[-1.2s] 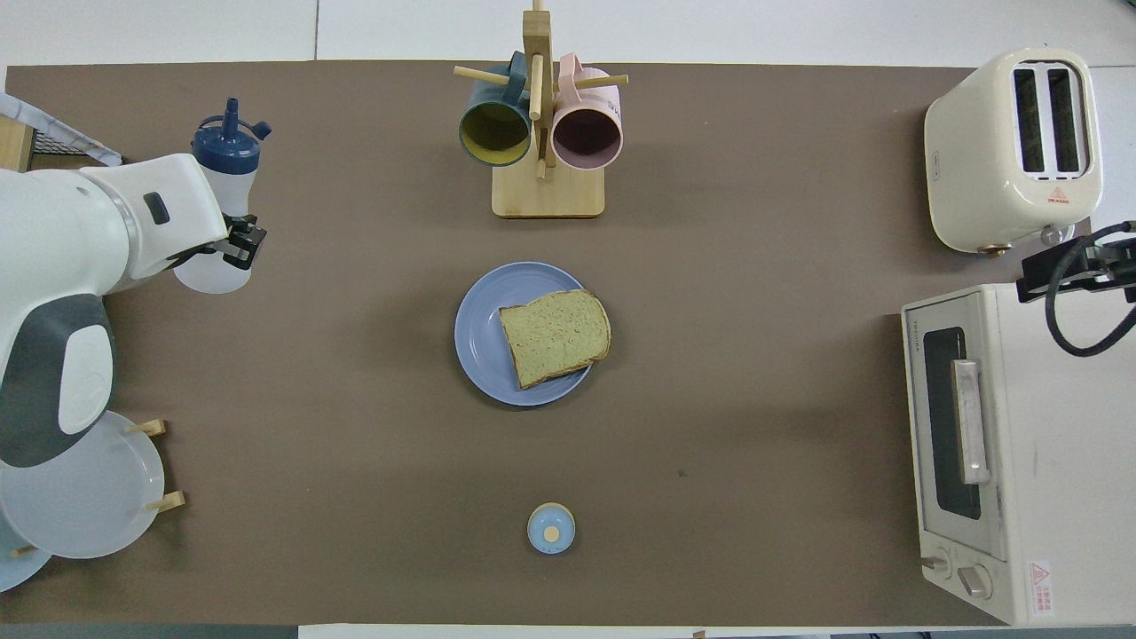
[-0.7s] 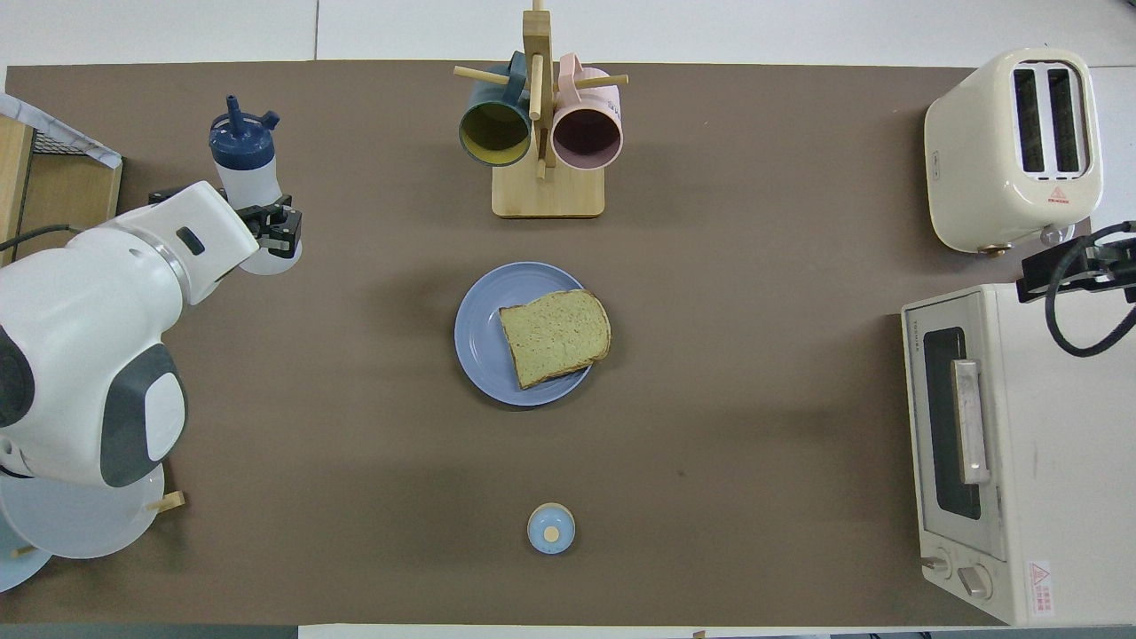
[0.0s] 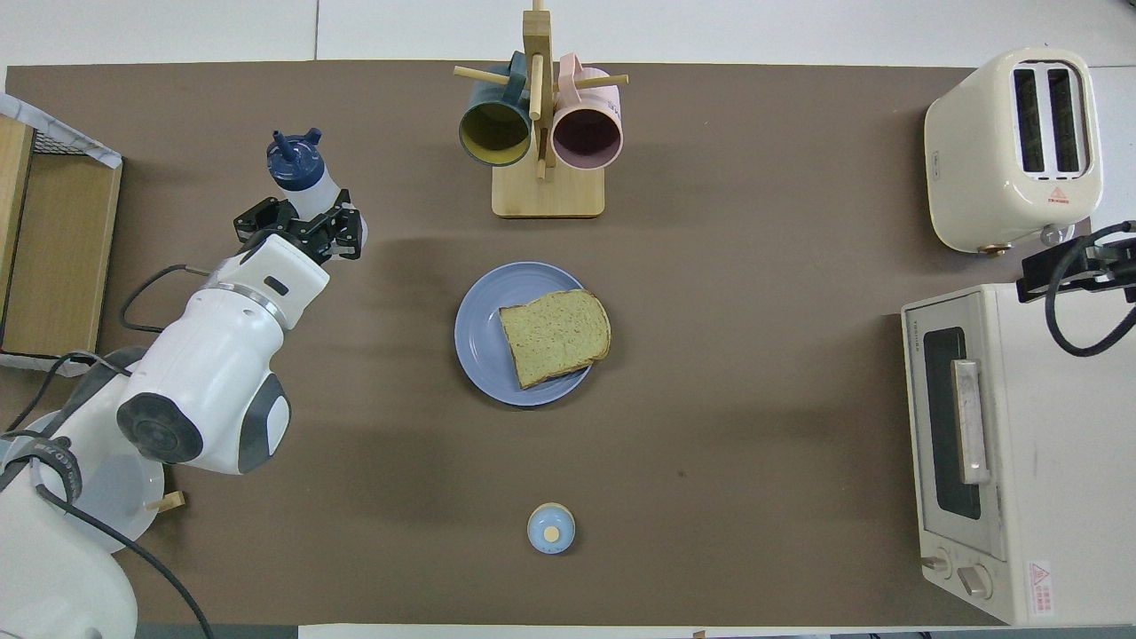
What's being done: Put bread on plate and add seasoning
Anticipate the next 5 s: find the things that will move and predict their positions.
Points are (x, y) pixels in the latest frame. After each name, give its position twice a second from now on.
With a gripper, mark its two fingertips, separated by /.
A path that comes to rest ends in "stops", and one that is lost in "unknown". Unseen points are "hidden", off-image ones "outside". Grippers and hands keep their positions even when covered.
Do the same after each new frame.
white seasoning bottle with blue cap: (316, 193) (325, 199) (350, 193) (359, 195) (359, 197) (358, 211) (357, 220) stops
robot's left gripper: (343, 191)/(312, 186) (352, 195)/(322, 191) (374, 193)/(347, 189) (383, 195)/(356, 191) (381, 196)/(357, 192) (391, 218)/(346, 210) (397, 232)/(336, 222) (391, 233)/(330, 223) (378, 254)/(315, 245) (366, 260)/(299, 252) (345, 270)/(272, 262)

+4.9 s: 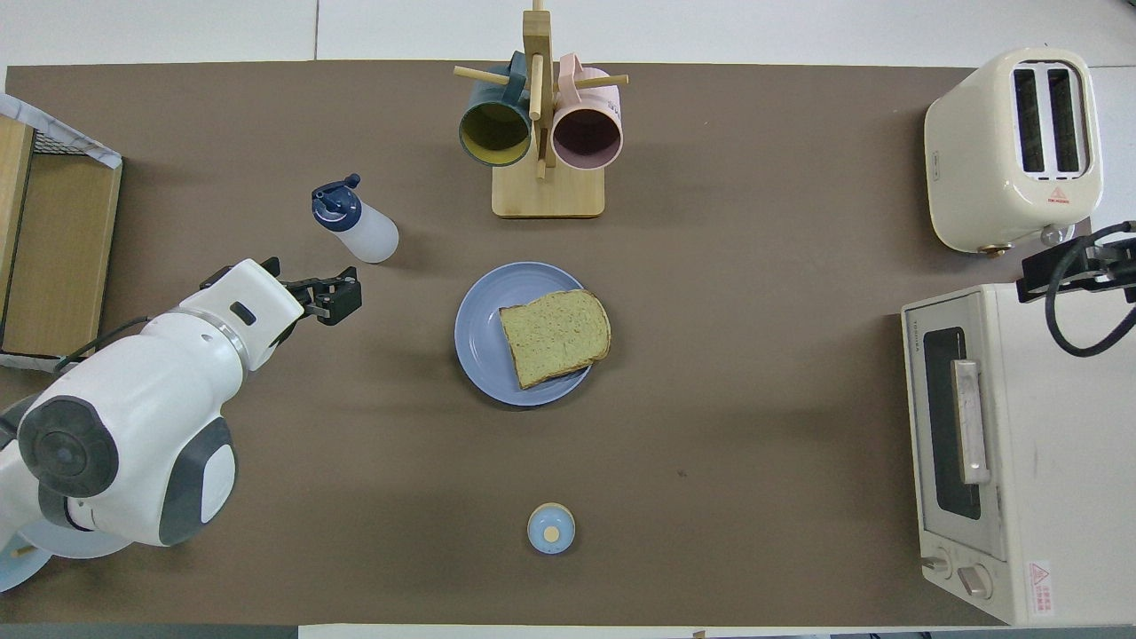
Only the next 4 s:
robot's left gripper: (347, 270)/(276, 262) (322, 267)/(243, 258) (267, 268)/(176, 261) (216, 303)/(121, 301) (179, 322)/(87, 322) (104, 308)/(8, 317) (130, 275)/(37, 287) (136, 284)/(46, 293) (111, 285)/(14, 294)

